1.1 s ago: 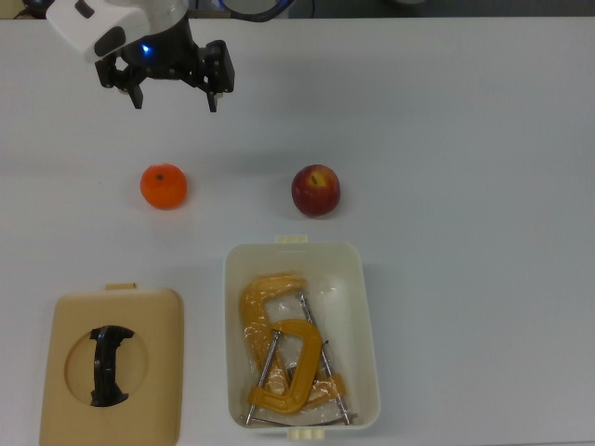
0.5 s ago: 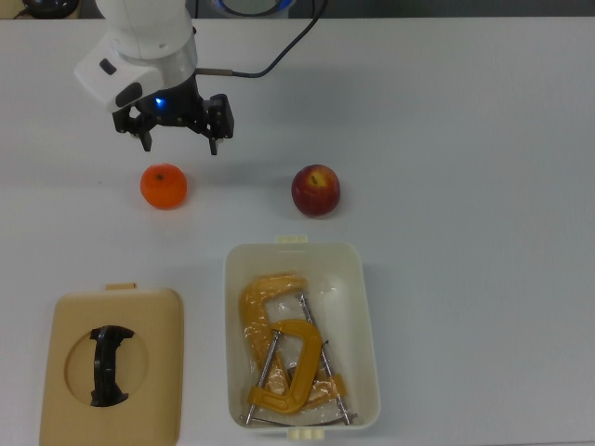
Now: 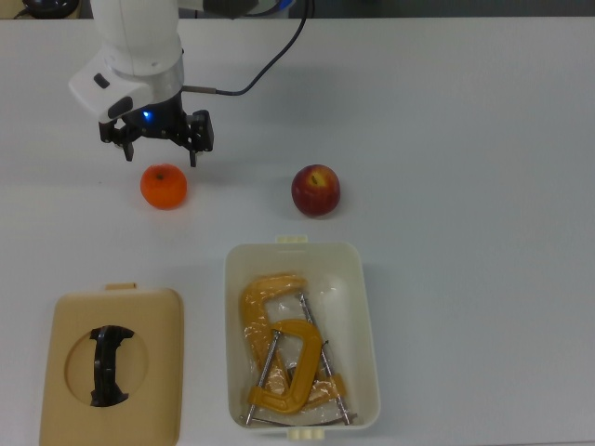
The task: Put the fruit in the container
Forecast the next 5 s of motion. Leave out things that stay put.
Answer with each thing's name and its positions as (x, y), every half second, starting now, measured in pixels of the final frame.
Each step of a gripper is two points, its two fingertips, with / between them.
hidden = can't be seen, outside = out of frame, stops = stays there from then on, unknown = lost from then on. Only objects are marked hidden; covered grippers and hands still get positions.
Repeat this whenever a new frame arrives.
orange: (164, 187) (163, 187) (158, 186) (154, 186) (183, 189) (227, 202) (273, 278) (257, 309) stops
gripper: (134, 158)/(192, 163) (121, 177)/(177, 183) (128, 181)/(181, 190) (134, 184)/(178, 193) (139, 168)/(188, 182) (205, 195)/(253, 217) (252, 244)/(304, 279) (253, 204)/(314, 229) (276, 163)/(335, 173) (291, 178)/(343, 186) (291, 192)/(338, 202)

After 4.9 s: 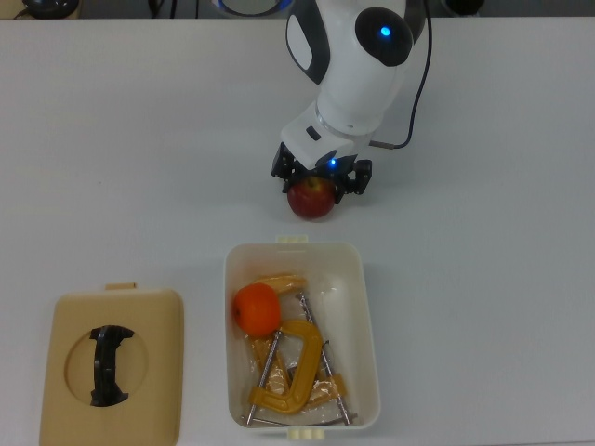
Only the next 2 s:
orange: (257, 309) (257, 309) (257, 309) (255, 317) (254, 322)
red apple: (311, 194) (311, 200) (291, 245) (309, 286) (327, 293)
gripper: (290, 191)/(337, 201) (287, 194)/(342, 209) (265, 224)/(318, 249) (259, 242)/(313, 275) (211, 178)/(274, 190)

